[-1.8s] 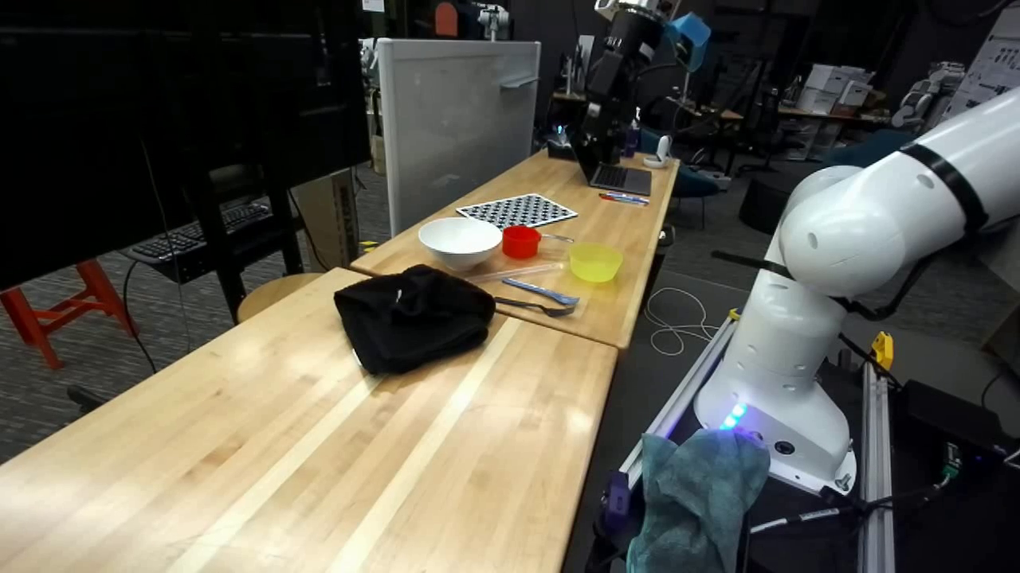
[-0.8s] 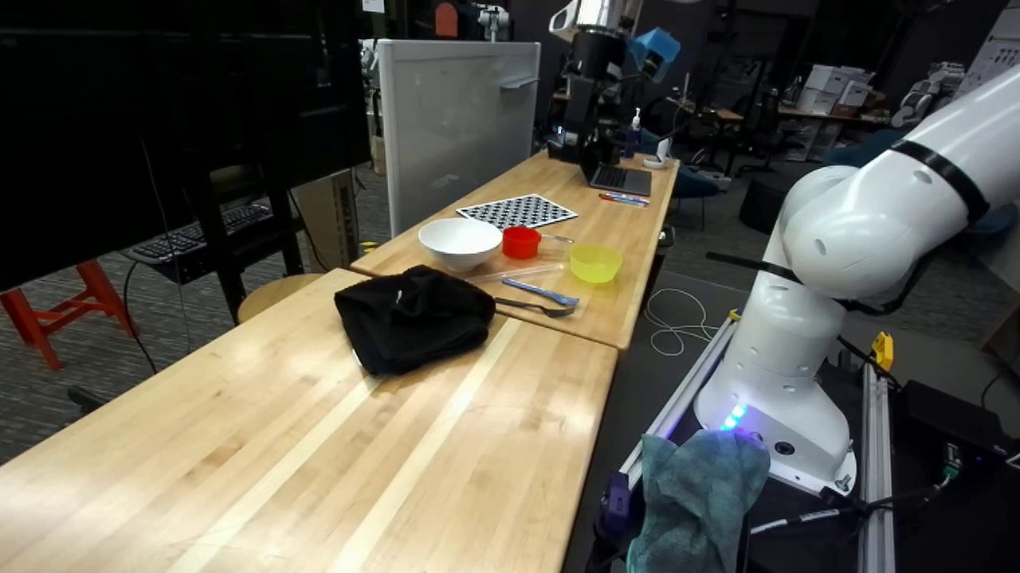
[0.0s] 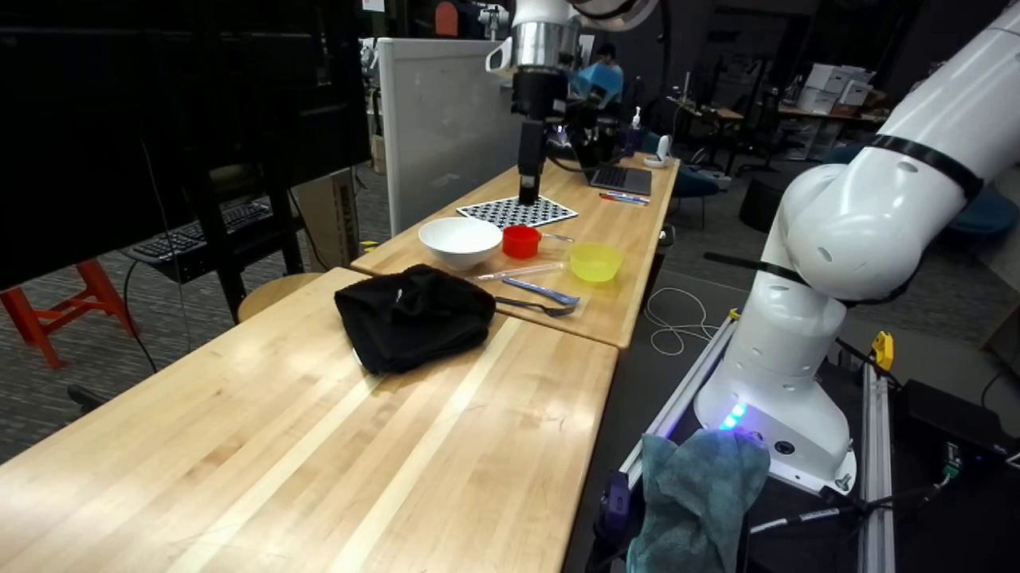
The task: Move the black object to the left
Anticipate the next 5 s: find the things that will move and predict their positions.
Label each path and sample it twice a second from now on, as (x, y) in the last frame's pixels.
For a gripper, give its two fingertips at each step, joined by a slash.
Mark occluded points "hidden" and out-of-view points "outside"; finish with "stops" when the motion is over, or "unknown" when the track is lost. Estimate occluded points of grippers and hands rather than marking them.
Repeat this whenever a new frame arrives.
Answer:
gripper: (529, 201)/(526, 206) (506, 220)/(504, 228) (497, 225)/(494, 233) (493, 227)/(489, 237) (447, 229)/(435, 246) (418, 260)/(402, 279) (406, 281)/(389, 299) (398, 287)/(384, 302) (389, 291)/(385, 295) (382, 295)/(381, 295) (373, 309)/(373, 309)

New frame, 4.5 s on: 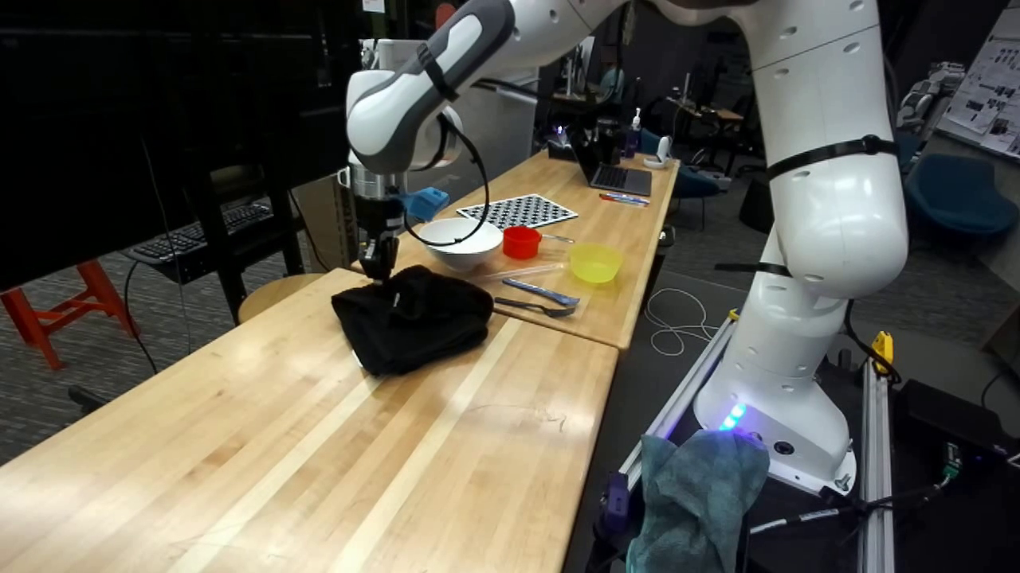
black folded cloth: (411, 318) (405, 321) (410, 331) (410, 361) (410, 391) (409, 420) (385, 440) (346, 465) (327, 475) stops
gripper: (381, 296)/(381, 296) (372, 310)/(372, 310) (375, 320)/(375, 321) (381, 349)/(381, 350) (376, 379)/(376, 380) (361, 407)/(361, 408) (330, 429)/(329, 430) (283, 466)/(282, 467) (256, 478)/(245, 491) (270, 443)/(227, 490) (279, 387)/(219, 448)

